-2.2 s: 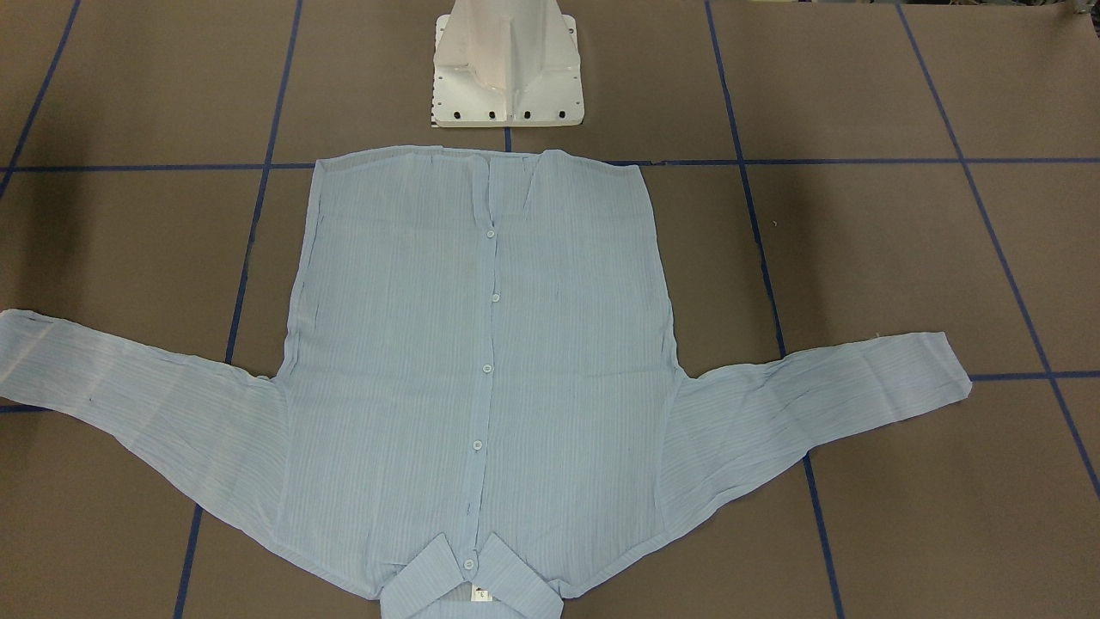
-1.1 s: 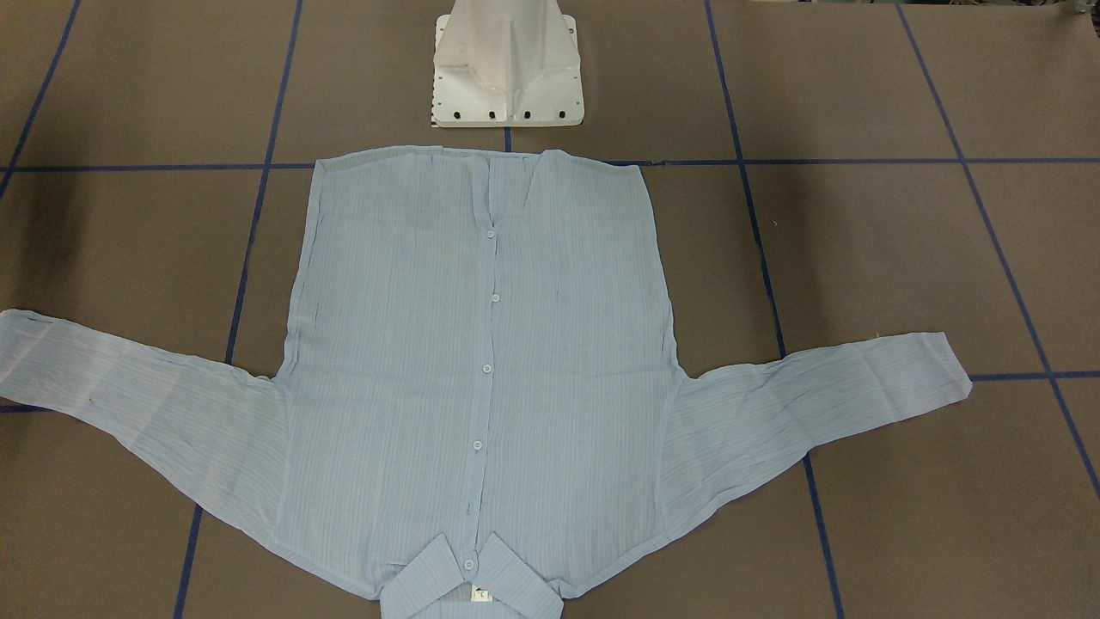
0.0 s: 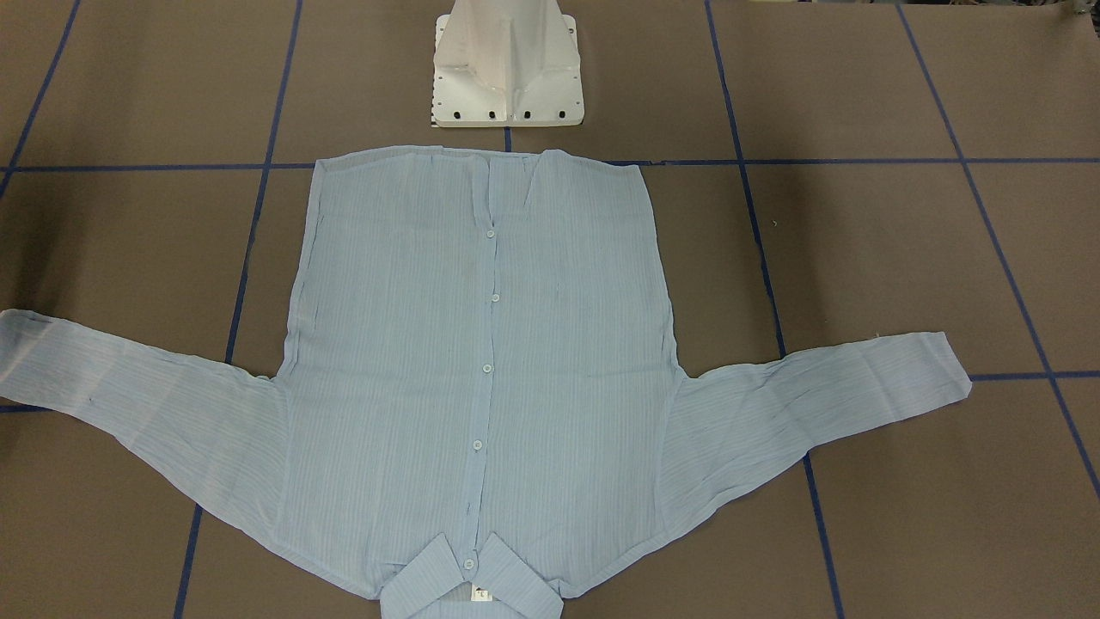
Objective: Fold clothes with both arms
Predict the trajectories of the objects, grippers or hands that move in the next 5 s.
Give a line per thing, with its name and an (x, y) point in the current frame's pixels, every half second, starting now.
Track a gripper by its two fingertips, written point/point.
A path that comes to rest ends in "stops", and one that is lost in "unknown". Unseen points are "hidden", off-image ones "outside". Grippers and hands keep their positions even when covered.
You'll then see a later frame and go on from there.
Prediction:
light blue button-up shirt: (476, 387) (476, 387) (476, 387) (476, 387) (476, 387) (476, 387) (476, 387) (476, 387) (484, 387) (492, 387) (501, 387)
robot's right gripper: outside outside outside outside outside outside outside outside outside (86, 367)/(86, 367) (263, 394)/(263, 393)

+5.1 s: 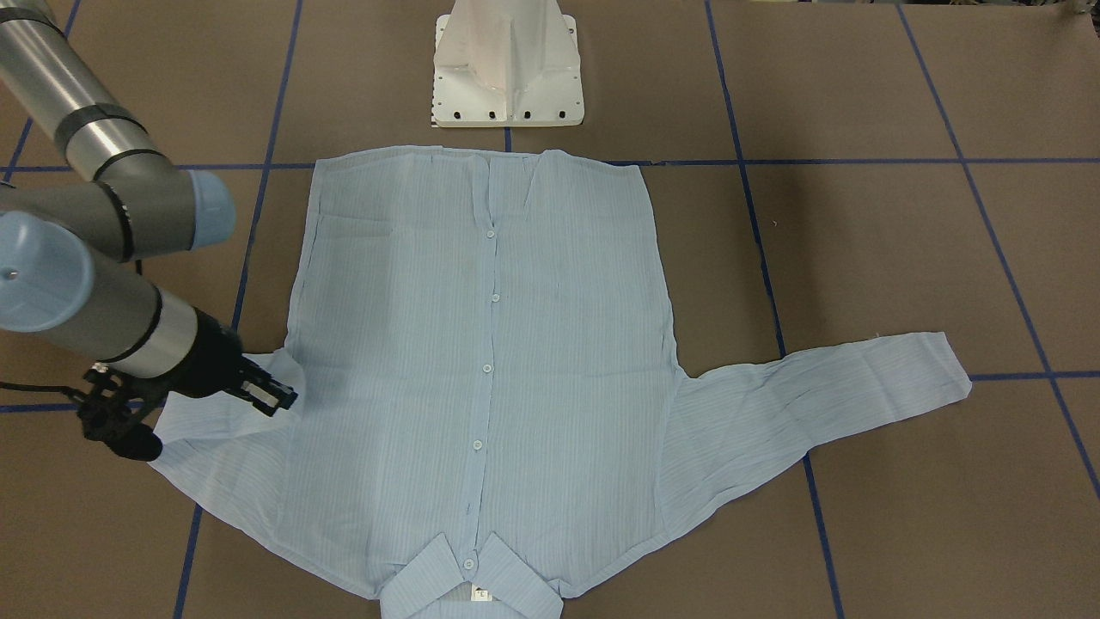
robot's left gripper: outside outside outside outside outside/(1060, 262) (1051, 317)/(996, 307) (966, 324)/(918, 320) (960, 333)/(917, 330) (954, 336)/(917, 334) (948, 337)/(919, 335) (932, 337)/(930, 337)
robot's right gripper: (288, 400)/(288, 400) (480, 430)/(480, 429) (553, 424)/(552, 424) (600, 424)/(574, 403) (635, 421)/(585, 383) (593, 410)/(545, 372) (546, 411)/(499, 374) (540, 411)/(493, 375) (534, 407)/(487, 371) stops

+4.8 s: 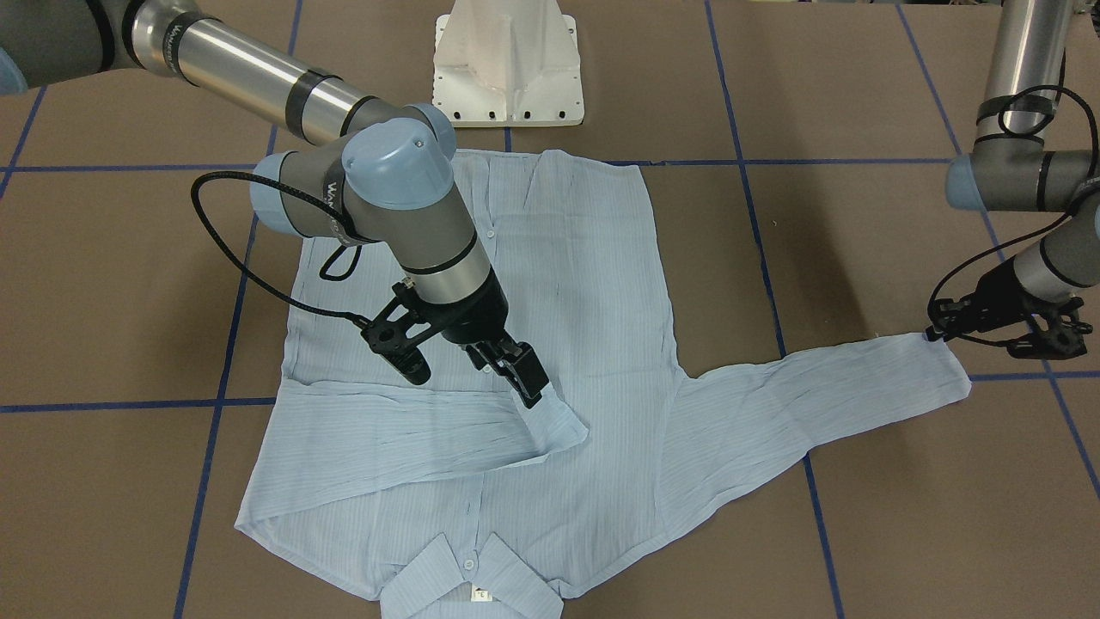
light blue button-up shirt: (514, 385) (508, 385) (501, 385) (493, 383) (483, 380) stops
robot's left gripper: (940, 337)/(926, 336) (917, 340)/(917, 340) (823, 363)/(823, 363) (598, 343)/(598, 343) (453, 324)/(453, 324) (406, 322)/(391, 323) (430, 308)/(384, 309) (501, 301)/(460, 299) (519, 310)/(479, 309) (532, 309)/(491, 307) (544, 304)/(504, 302)
robot's right gripper: (532, 403)/(485, 368) (525, 408)/(479, 372) (438, 423)/(393, 388) (327, 447)/(278, 416) (293, 450)/(242, 422) (288, 449)/(238, 420) (284, 419)/(235, 392) (312, 296)/(269, 274) (342, 214)/(308, 192) (340, 180)/(307, 159) (332, 176)/(303, 158)

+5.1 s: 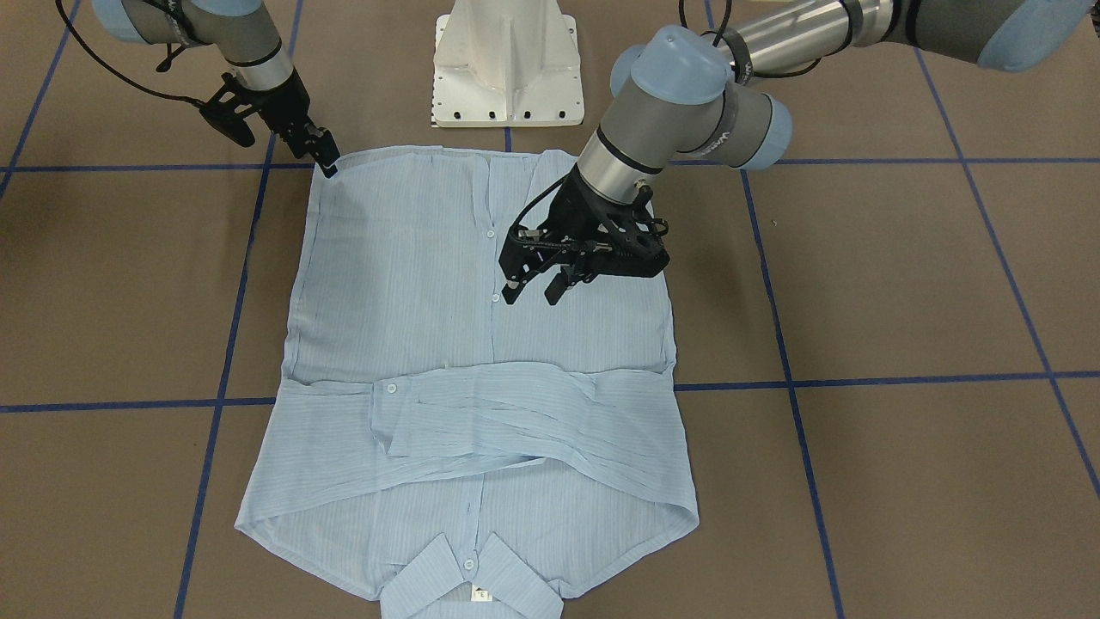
robot's left gripper: (546, 302)/(507, 301) (556, 298)/(517, 296) (563, 292)/(525, 290) (611, 210)/(576, 210) (651, 169)/(623, 176) (645, 156)/(621, 164) (635, 160)/(615, 166) (636, 169)/(619, 175) (626, 174)/(621, 175) (634, 155)/(634, 155) (630, 105)/(630, 105)
robot's right gripper: (332, 176)/(304, 158) (329, 176)/(311, 165) (323, 169)/(323, 169) (319, 165)/(319, 165) (310, 164)/(310, 164) (307, 167)/(306, 167) (304, 168)/(303, 168) (303, 169)/(303, 169) (303, 169)/(303, 169) (306, 160)/(305, 160) (297, 129)/(297, 129)

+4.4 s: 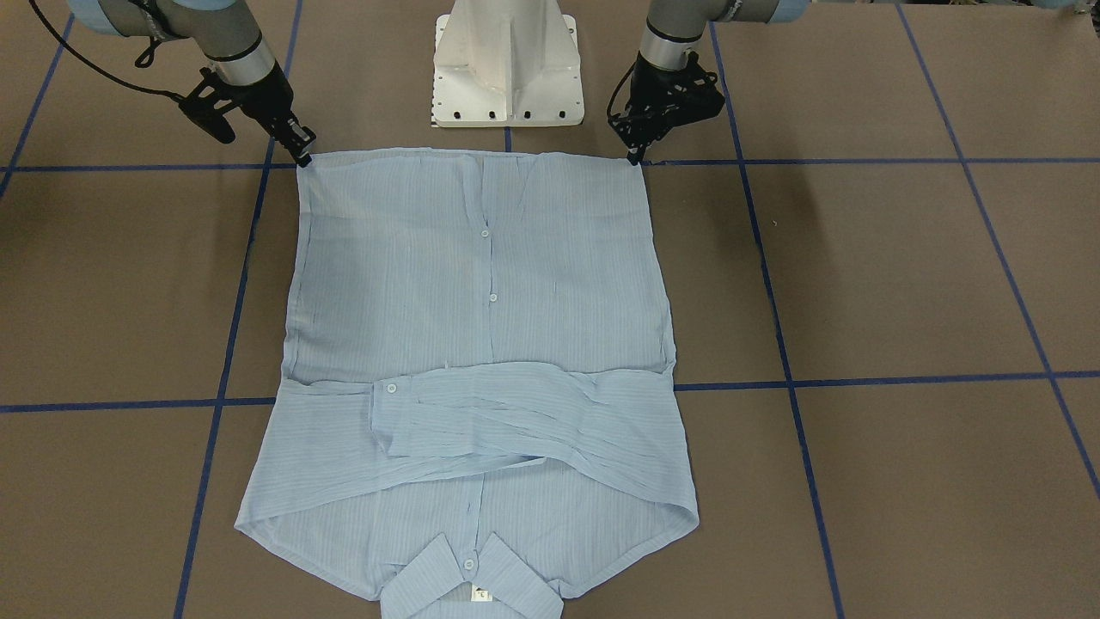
light blue button-up shirt: (476, 378) (474, 374) (472, 371) (471, 377) (474, 413) (474, 430) (474, 435) (474, 440) stops
robot's left gripper: (631, 165)/(631, 165) (633, 114)/(633, 114) (627, 127)/(627, 127) (658, 218)/(658, 218) (677, 301)/(677, 301) (679, 373)/(679, 373) (678, 425)/(678, 425) (675, 452)/(675, 452) (690, 473)/(690, 473) (705, 482)/(705, 482) (705, 482)/(704, 483)
robot's right gripper: (305, 165)/(305, 165) (298, 132)/(298, 132) (282, 145)/(282, 145) (266, 209)/(266, 209) (264, 314)/(264, 314) (247, 407)/(247, 407) (234, 466)/(234, 466) (235, 485)/(235, 485) (240, 489)/(240, 489) (241, 493)/(241, 493) (244, 498)/(239, 492)

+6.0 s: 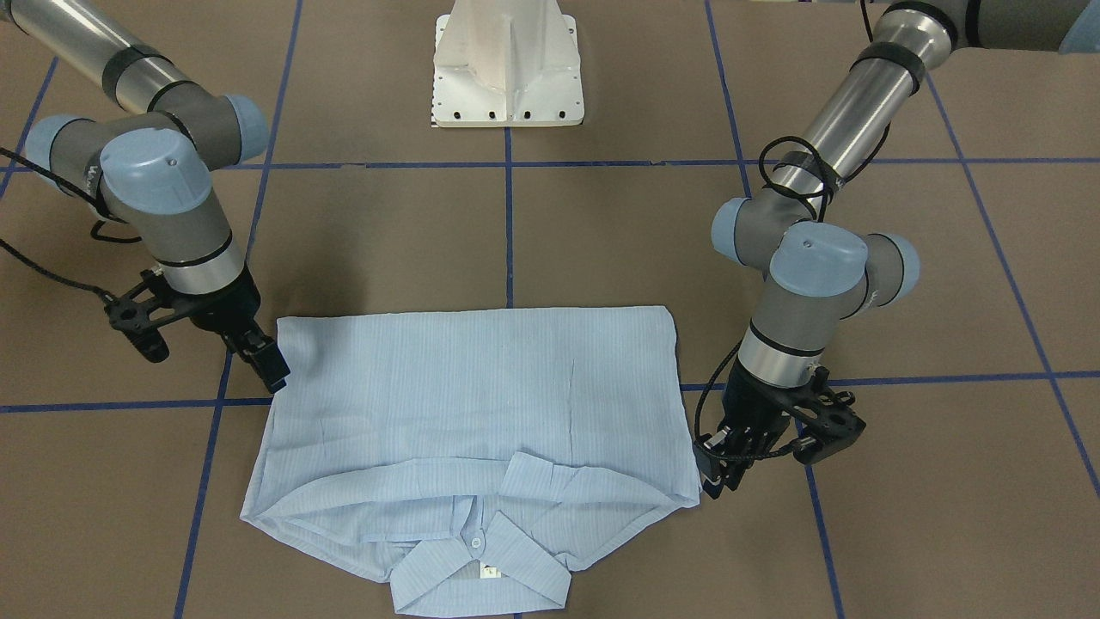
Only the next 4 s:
light blue button-up shirt: (474, 444) (474, 444) (474, 444) (474, 444) (460, 406) (427, 322) (402, 260) stops
robot's left gripper: (727, 487)/(710, 495) (730, 485)/(714, 492) (731, 483)/(714, 490) (740, 475)/(723, 482) (739, 471)/(723, 478) (727, 433)/(711, 438) (678, 355)/(659, 359) (627, 276)/(606, 283) (598, 249)/(573, 259)
robot's right gripper: (275, 394)/(238, 356) (306, 342)/(274, 306) (307, 337)/(283, 309) (299, 325)/(299, 324) (292, 262)/(292, 262) (334, 125)/(334, 125) (349, 78)/(332, 66) (328, 154)/(294, 122) (297, 259)/(261, 227)

